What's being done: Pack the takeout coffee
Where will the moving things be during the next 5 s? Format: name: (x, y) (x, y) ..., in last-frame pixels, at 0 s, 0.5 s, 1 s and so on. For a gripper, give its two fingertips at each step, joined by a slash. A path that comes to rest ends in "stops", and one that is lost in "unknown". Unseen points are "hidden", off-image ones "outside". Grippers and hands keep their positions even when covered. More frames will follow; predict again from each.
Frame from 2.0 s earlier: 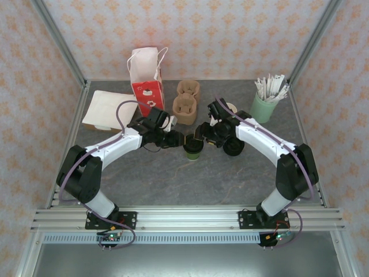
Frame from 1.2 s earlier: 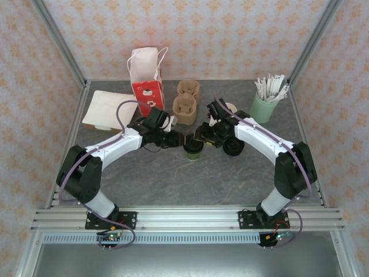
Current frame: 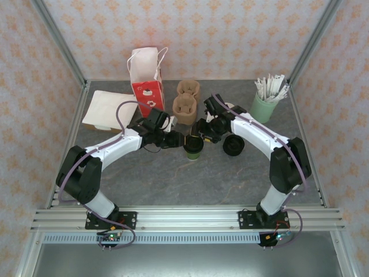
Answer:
robot's left gripper: (178, 145)/(184, 144) (178, 144)/(184, 144) (177, 145)/(183, 144) (177, 145)/(183, 144) (177, 147)/(184, 146) (177, 148)/(184, 147) (177, 148)/(185, 148) (175, 149)/(185, 148) (174, 145)/(186, 143) (172, 138)/(185, 134) (166, 131)/(179, 127)
robot's right gripper: (194, 135)/(204, 139) (194, 136)/(203, 139) (195, 138)/(203, 140) (195, 138)/(203, 141) (197, 136)/(207, 140) (204, 151)/(214, 155) (200, 145)/(209, 150) (200, 148)/(209, 152) (200, 148)/(209, 151) (202, 142)/(212, 147) (206, 130)/(219, 135)

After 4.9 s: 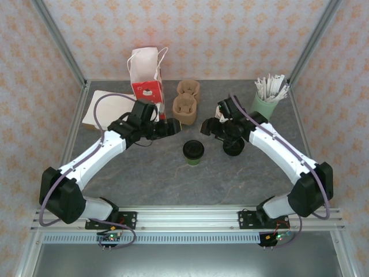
green coffee cup with black lid: (193, 152) (193, 152) (193, 152) (193, 152) (191, 151) (188, 148) (186, 146) (183, 145) stops
robot's left gripper: (166, 132)/(179, 128) (171, 130)/(183, 126) (182, 137)/(193, 133) (187, 139)/(196, 136) (188, 139)/(194, 136) (177, 134)/(184, 131) (167, 136)/(175, 133) (165, 137)/(174, 133) (169, 140)/(176, 137) stops
robot's right gripper: (204, 131)/(216, 137) (211, 138)/(222, 144) (199, 150)/(209, 158) (196, 151)/(205, 158) (195, 151)/(203, 157) (193, 147)/(200, 153) (188, 138)/(196, 144) (193, 131)/(202, 137) (193, 147)/(199, 151) (190, 145)/(195, 149) (190, 145)/(195, 150)

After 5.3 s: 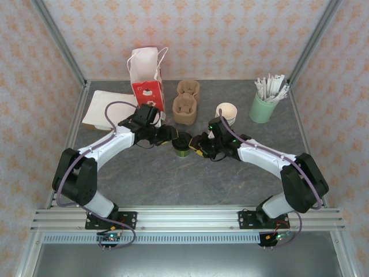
robot's left gripper: (170, 140)/(176, 137) (169, 140)/(176, 137) (169, 139)/(176, 137) (169, 139)/(176, 137) (169, 139)/(176, 136) (168, 141)/(177, 136) (163, 131)/(175, 126) (135, 141)/(153, 134) (128, 146)/(147, 139) stops
robot's right gripper: (191, 146)/(195, 150) (190, 146)/(195, 150) (190, 147)/(194, 150) (190, 147)/(194, 150) (191, 145)/(196, 149) (204, 139)/(215, 145) (204, 131)/(221, 134) (180, 139)/(200, 133) (174, 143)/(193, 134) stops

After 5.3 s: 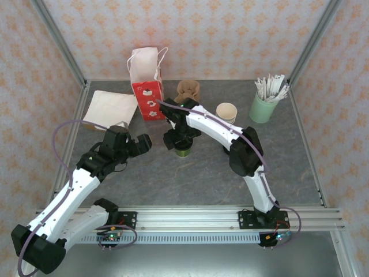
green coffee cup with black lid: (183, 144) (184, 145) (195, 149) (227, 150) (259, 141) (256, 133) (254, 131) (255, 136) stops
robot's left gripper: (127, 147)/(147, 140) (127, 148)/(147, 140) (127, 147)/(147, 140) (128, 145)/(148, 138) (129, 144)/(149, 137) (130, 144)/(150, 137) (131, 145)/(150, 138) (132, 145)/(151, 138) (132, 143)/(152, 136) (132, 138)/(151, 131) (122, 117)/(143, 109)
robot's right gripper: (173, 147)/(191, 138) (174, 147)/(190, 139) (183, 150)/(199, 143) (222, 152)/(240, 150) (252, 136)/(271, 140) (249, 127)/(266, 130) (247, 124)/(264, 126) (247, 133)/(264, 136) (247, 131)/(267, 134) (254, 126)/(276, 129) (252, 120)/(270, 126)

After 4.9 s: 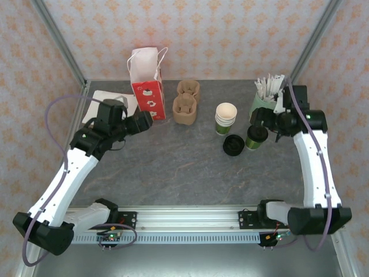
red paper bag: (148, 84) (148, 84) (148, 84) (147, 84) (147, 86) (147, 96) (155, 109) (159, 121) (161, 128) stops
robot's left gripper: (127, 125)/(148, 118) (111, 84)/(131, 76) (124, 76)/(139, 72) (129, 77)/(132, 76) (129, 78)/(129, 78) (130, 92)/(130, 92) (135, 108)/(135, 108) (143, 122)/(143, 122) (142, 127)/(147, 126) (135, 125)/(156, 120) (133, 115)/(154, 112)
robot's right gripper: (255, 119)/(274, 125) (248, 116)/(262, 123) (246, 117)/(261, 125) (245, 119)/(259, 127) (241, 120)/(255, 127) (241, 119)/(255, 127) (243, 115)/(258, 123) (242, 115)/(257, 123) (242, 115)/(257, 124) (242, 117)/(257, 125) (238, 116)/(253, 123)

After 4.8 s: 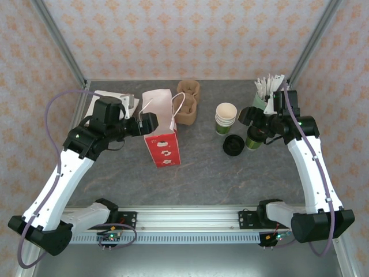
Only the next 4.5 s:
brown pulp cup carrier: (186, 100) (186, 100) (186, 100) (186, 100) (186, 100) (186, 100) (185, 100) (186, 97) (193, 90) (202, 81)
robot's left gripper: (135, 123)/(155, 120) (118, 106)/(140, 101) (108, 118)/(131, 112) (109, 120)/(132, 114) (110, 120)/(133, 114) (111, 120)/(134, 114) (111, 120)/(134, 114) (111, 120)/(134, 114) (111, 120)/(135, 114) (120, 111)/(140, 105)
robot's right gripper: (242, 118)/(257, 125) (219, 103)/(235, 106) (195, 95)/(208, 96) (192, 100)/(201, 100) (192, 103)/(198, 103) (192, 101)/(196, 101) (192, 101)/(194, 101) (193, 98)/(193, 98) (199, 91)/(199, 91) (216, 80)/(216, 80)

